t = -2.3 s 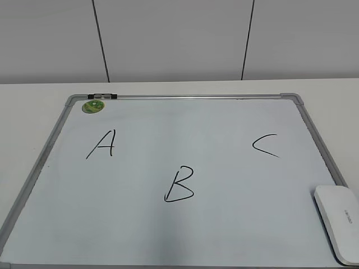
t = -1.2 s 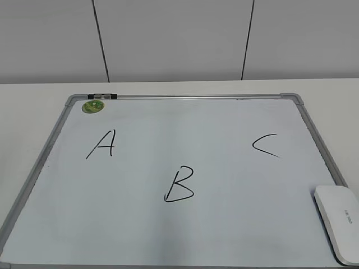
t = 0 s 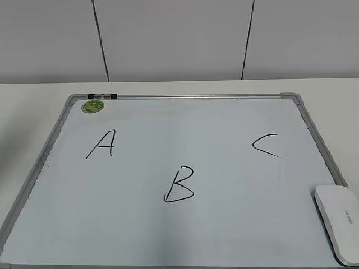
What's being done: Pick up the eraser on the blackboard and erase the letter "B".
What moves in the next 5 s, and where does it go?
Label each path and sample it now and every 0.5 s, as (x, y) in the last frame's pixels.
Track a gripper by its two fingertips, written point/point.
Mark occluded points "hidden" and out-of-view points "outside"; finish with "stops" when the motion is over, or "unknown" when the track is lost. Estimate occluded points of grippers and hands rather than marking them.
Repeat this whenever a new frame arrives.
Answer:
robot's left gripper: outside/(6, 95) (9, 115)/(23, 115) (31, 122)/(44, 123) (47, 126)/(59, 126) (59, 144)/(69, 144) (64, 146)/(69, 146) (67, 146)/(68, 146) stops
robot's right gripper: outside outside outside outside outside outside outside outside outside outside (332, 216)/outside

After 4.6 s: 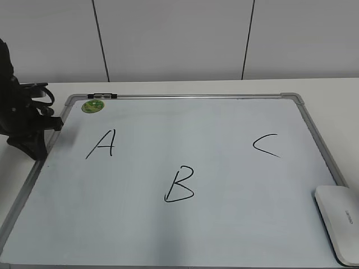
white board eraser: (344, 225) (344, 225) (344, 225) (344, 225) (342, 220) (323, 185) (242, 166) (215, 175) (188, 184) (178, 188) (206, 168)
robot's right gripper: outside (330, 213)/outside (325, 214)/outside (324, 217)/outside (328, 217)/outside (303, 175)/(333, 173) (219, 159)/(242, 152) (193, 166)/(215, 157) (171, 175)/(193, 164) (144, 190)/(167, 176) (196, 159)/(218, 148)

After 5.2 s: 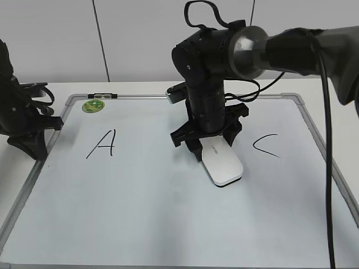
white board eraser: (219, 159) (260, 155) (317, 174) (329, 173) (327, 173) (324, 174) (322, 175) stops
robot's left gripper: (71, 146)/(72, 146) (71, 146)/(72, 146) (71, 146)/(72, 146) (71, 146)/(72, 146) (71, 146)/(72, 146) (71, 146)/(72, 146) (71, 146)/(72, 146) (71, 146)/(72, 146) (69, 146)/(72, 146) (49, 122)/(75, 122) (39, 119)/(66, 119)
robot's right gripper: (202, 156)/(224, 145) (238, 148)/(262, 139) (295, 166)/(324, 163) (308, 164)/(337, 163) (307, 163)/(336, 162) (304, 170)/(332, 169) (303, 169)/(331, 167) (300, 168)/(336, 166) (307, 158)/(343, 155) (309, 146)/(343, 143) (312, 151)/(348, 149)

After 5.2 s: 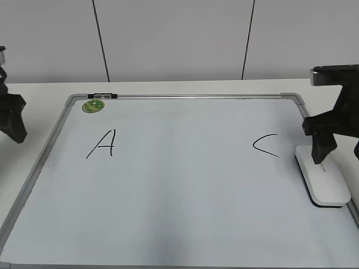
robot's left gripper: (26, 123)/(55, 123) outside outside outside outside outside outside outside outside outside unknown
robot's right gripper: (316, 159)/(354, 157) (328, 152)/outside (350, 200)/outside outside outside outside outside outside outside outside unknown

